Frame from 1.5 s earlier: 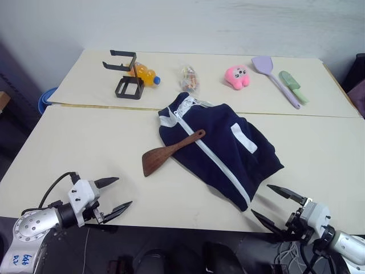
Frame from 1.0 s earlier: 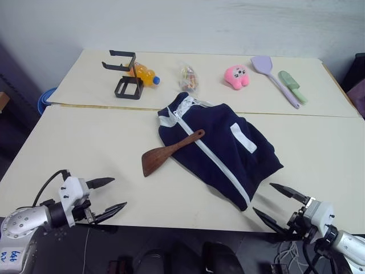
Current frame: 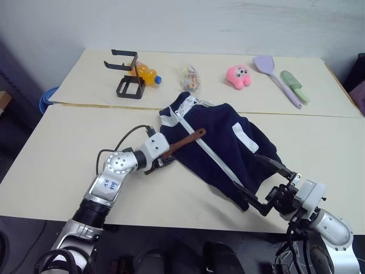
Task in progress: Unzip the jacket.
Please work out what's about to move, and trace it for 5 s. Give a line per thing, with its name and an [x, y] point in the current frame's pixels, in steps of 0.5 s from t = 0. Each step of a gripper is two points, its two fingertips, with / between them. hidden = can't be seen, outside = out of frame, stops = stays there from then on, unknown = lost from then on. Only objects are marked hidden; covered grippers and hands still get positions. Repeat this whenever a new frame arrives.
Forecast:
wooden spatula: [168, 153] [131, 146] [94, 140] [70, 137] [77, 136] stops
navy zip jacket: [220, 147] [220, 147] [220, 147] [220, 147] [220, 147] [229, 142] [217, 158] [213, 187] [211, 195] [211, 190] [209, 165]
paper hang tags: [204, 103] [204, 103] [204, 103] [204, 103] [204, 103] [210, 104] [182, 126] [175, 150] [175, 150] [174, 145] [171, 121]
left gripper: [167, 148]/[176, 158] [125, 150]/[132, 157] [83, 151]/[88, 156] [63, 150]/[62, 156] [145, 127]/[152, 152] [181, 122]/[182, 140] [164, 173]/[164, 179] [154, 200]/[156, 210] [147, 164]/[149, 183] [155, 143]/[161, 156] [153, 121]/[153, 124]
right gripper: [254, 155]/[233, 182] [242, 154]/[224, 183] [230, 153]/[215, 185] [224, 149]/[210, 180] [229, 168]/[214, 190] [246, 178]/[242, 183] [259, 179]/[251, 190] [270, 208]/[263, 223] [274, 193]/[268, 218] [268, 151]/[254, 164] [267, 125]/[266, 128]

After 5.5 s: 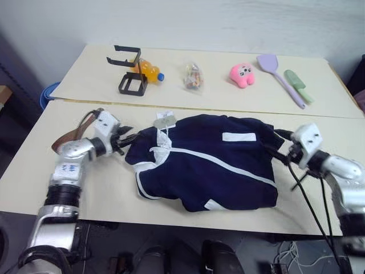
navy zip jacket: [205, 163] [210, 163] [210, 163] [210, 163] [210, 160] [214, 166] [211, 165] [209, 164] [204, 163] stops
paper hang tags: [165, 120] [172, 119] [172, 119] [180, 118] [173, 91] [197, 139] [195, 148] [192, 158] [187, 165] [193, 155] [200, 146]
left gripper: [134, 127]/[141, 135] [143, 113]/[157, 122] [171, 126]/[171, 130] [183, 113]/[184, 115] [171, 102]/[171, 104] [181, 144]/[179, 151] [168, 141]/[167, 155] [156, 139]/[154, 160] [148, 142]/[148, 169] [158, 141]/[156, 166] [167, 139]/[163, 163]
right gripper: [274, 130]/[263, 146] [256, 154]/[242, 179] [257, 143]/[239, 174] [259, 151]/[240, 179] [257, 159]/[238, 186] [258, 163]/[238, 191] [239, 159]/[225, 189] [220, 156]/[213, 187] [200, 150]/[197, 180] [187, 146]/[187, 164] [175, 142]/[177, 147]

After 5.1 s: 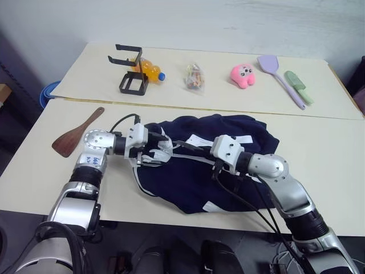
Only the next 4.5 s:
paper hang tags: [201, 144] [218, 140] [229, 161] [229, 162] [228, 163] [226, 156] [230, 140] [254, 133] [305, 134] [334, 143]
left gripper: [169, 139]/[164, 163] [172, 141]/[172, 161] [169, 145]/[169, 166] [168, 150]/[168, 171] [169, 154]/[168, 177] [170, 153]/[167, 176] [171, 152]/[169, 175] [172, 152]/[170, 174] [171, 152]/[170, 175] [169, 153]/[167, 176]
right gripper: [173, 142]/[175, 143] [215, 133]/[217, 141] [283, 153]/[281, 176] [264, 161]/[255, 176] [241, 154]/[233, 177] [221, 144]/[220, 156] [220, 136]/[222, 139] [259, 132]/[260, 136] [315, 137]/[315, 140] [348, 150]/[348, 153]

